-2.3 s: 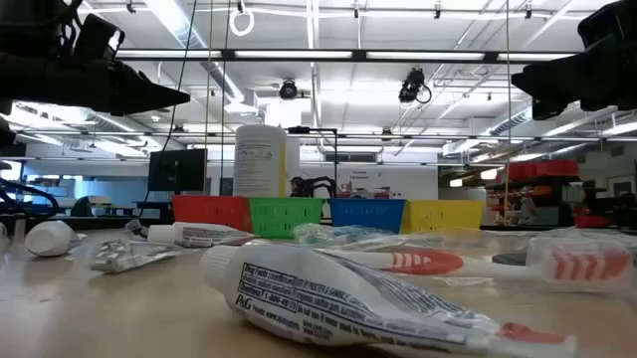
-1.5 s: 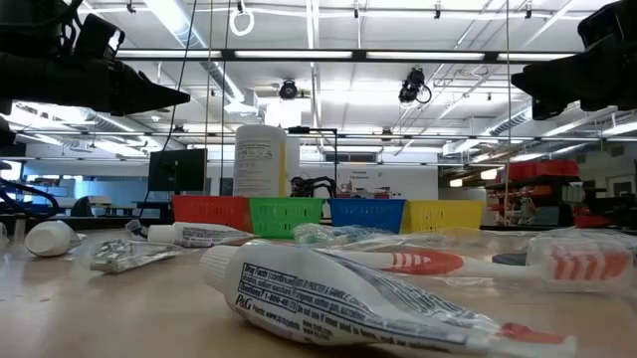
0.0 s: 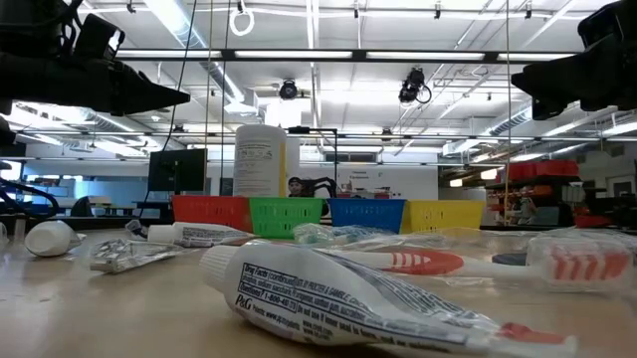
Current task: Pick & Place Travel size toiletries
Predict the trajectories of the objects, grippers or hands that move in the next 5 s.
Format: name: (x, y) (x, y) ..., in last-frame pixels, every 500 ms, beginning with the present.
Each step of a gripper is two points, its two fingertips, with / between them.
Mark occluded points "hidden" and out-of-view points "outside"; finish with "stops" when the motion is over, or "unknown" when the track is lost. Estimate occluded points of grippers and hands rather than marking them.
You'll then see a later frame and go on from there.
robot's left gripper: (190, 100)/(188, 100) (190, 100)/(188, 100) (190, 100)/(188, 100) (190, 100)/(188, 100) (190, 100)/(188, 100) (190, 100)/(188, 100) (190, 100)/(188, 100) (190, 100)/(188, 100) (191, 93)/(188, 91) (189, 67)/(182, 48) (190, 75)/(187, 56)
robot's right gripper: (524, 74)/(513, 81) (524, 75)/(513, 81) (524, 75)/(513, 81) (524, 75)/(513, 81) (524, 75)/(513, 81) (524, 75)/(513, 81) (524, 75)/(513, 81) (524, 75)/(513, 81) (524, 75)/(513, 81) (524, 74)/(513, 81) (524, 43)/(513, 54)

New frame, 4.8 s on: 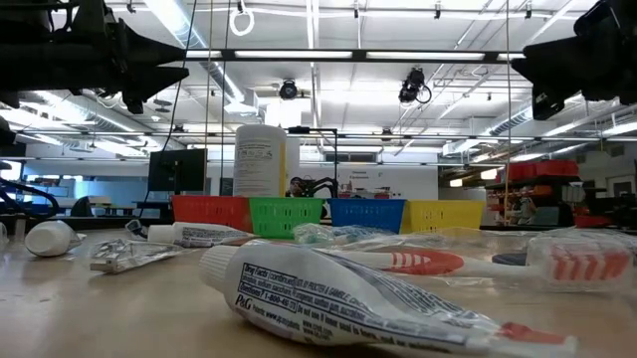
black razor: (181, 234) (181, 234) (181, 234) (181, 234) (181, 234) (181, 234) (180, 234) (179, 234) (223, 174) (236, 160) (225, 176)
robot's left gripper: (190, 74)/(187, 56) (192, 92)/(187, 72) (210, 131)/(210, 118) (214, 184)/(212, 178) (200, 223)/(200, 224) (188, 241)/(188, 243) (183, 246)/(183, 246) (191, 237)/(191, 237) (238, 169)/(239, 169) (243, 161)/(246, 161) (230, 182)/(233, 182)
robot's right gripper: (524, 54)/(512, 65) (525, 38)/(513, 50) (505, 51)/(500, 59) (495, 99)/(497, 102) (494, 104)/(496, 108) stops

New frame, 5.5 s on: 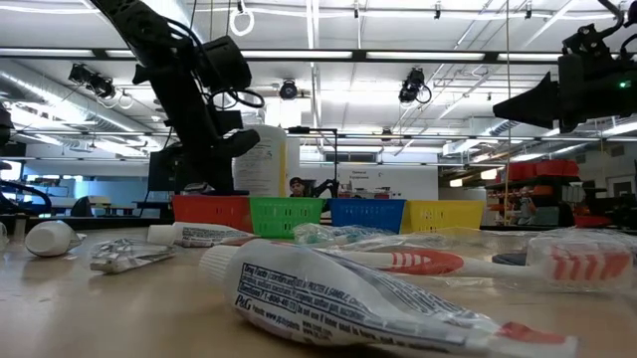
robot's left gripper: (228, 194)/(231, 194) (228, 194)/(230, 194) (228, 194)/(231, 194) (215, 213)/(218, 213) (215, 216)/(220, 216) (213, 215)/(223, 215) (244, 188)/(252, 187) (261, 171)/(268, 169) (265, 169)/(272, 167) (271, 166)/(277, 164) (296, 140)/(302, 132)
robot's right gripper: (493, 110)/(495, 113) (493, 110)/(495, 113) (494, 111)/(497, 114) (494, 107)/(497, 110) (493, 79)/(493, 85) (495, 53)/(490, 62) (485, 43)/(478, 54) (458, 38)/(451, 50) (405, 81)/(400, 89) (381, 133)/(375, 139) (380, 179)/(375, 181)

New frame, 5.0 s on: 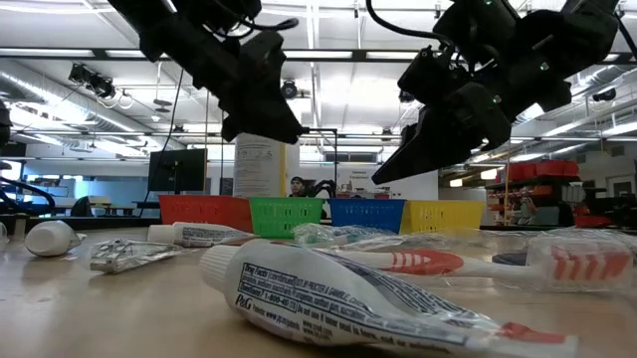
wrapped green toothbrush: (344, 236) (344, 236) (344, 236) (344, 236) (343, 236) (340, 236) (330, 209) (316, 164) (302, 123) (293, 129) (290, 173)
robot's left gripper: (296, 140)/(302, 132) (311, 166)/(317, 156) (324, 217)/(334, 207) (330, 208)/(342, 197) (344, 208)/(356, 199) (331, 235)/(344, 230) (336, 234)/(336, 234) (314, 176)/(314, 176) (298, 105)/(298, 105) (292, 108)/(292, 108) (291, 184)/(291, 184)

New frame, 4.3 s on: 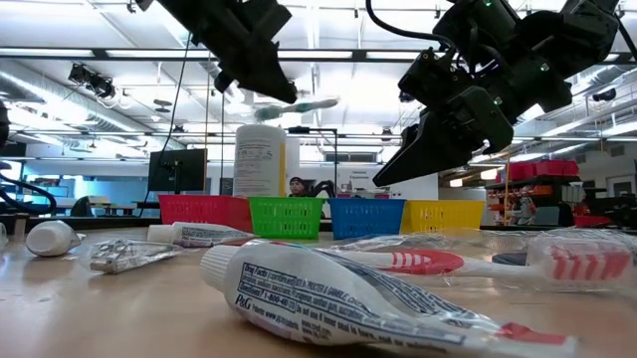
wrapped green toothbrush: (296, 108) (289, 159) (292, 193) hidden hidden hidden hidden hidden hidden hidden hidden
small white toothpaste tube: (201, 235) (201, 235) (201, 235) (201, 235) (201, 235) (201, 235) (201, 235) (203, 233) (213, 225) (224, 217) (282, 159)
robot's left gripper: (294, 101)/(294, 101) (290, 155)/(290, 155) (292, 194)/(292, 194) (281, 198)/(288, 198) (287, 108)/(293, 105) (257, 75)/(259, 68) (205, 148)/(208, 140) (166, 202)/(167, 191) (165, 251)/(163, 250) (184, 241)/(184, 238) (269, 165)/(268, 156)
robot's right gripper: (382, 182)/(376, 183) (380, 179)/(375, 181) (379, 177)/(373, 179) (381, 180)/(375, 181) (376, 173)/(371, 176) (389, 170)/(381, 179) (416, 171)/(402, 183) (416, 176)/(403, 186) (411, 176)/(399, 185) (399, 174)/(390, 181) (368, 139)/(355, 138)

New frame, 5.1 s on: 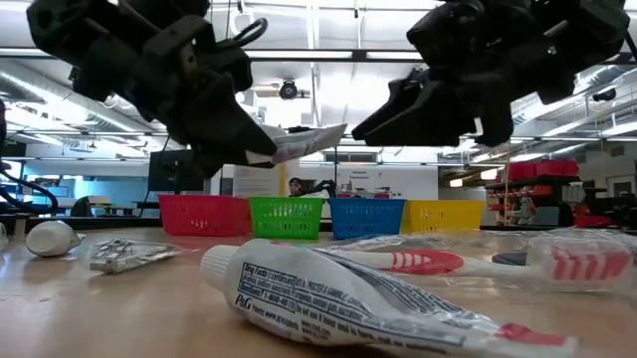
small white toothpaste tube: (297, 144) (308, 136) (325, 111) (323, 128) (323, 129) (342, 164) (362, 165) (365, 181) (364, 204) hidden hidden
robot's left gripper: (273, 163)/(272, 151) (286, 149)/(286, 135) (305, 128)/(305, 114) (301, 141)/(302, 128) (301, 144)/(302, 129) (302, 154)/(308, 137) (301, 156)/(308, 140) (303, 151)/(312, 137) (304, 152)/(311, 138) stops
robot's right gripper: (366, 143)/(354, 136) (357, 133)/(346, 125) (351, 128)/(344, 123) (353, 140)/(350, 137) (351, 139)/(351, 138) (367, 169)/(366, 169) (389, 158)/(389, 158) (384, 172)/(384, 172) (385, 202)/(386, 200) (440, 174)/(437, 174) (498, 212)/(491, 212)

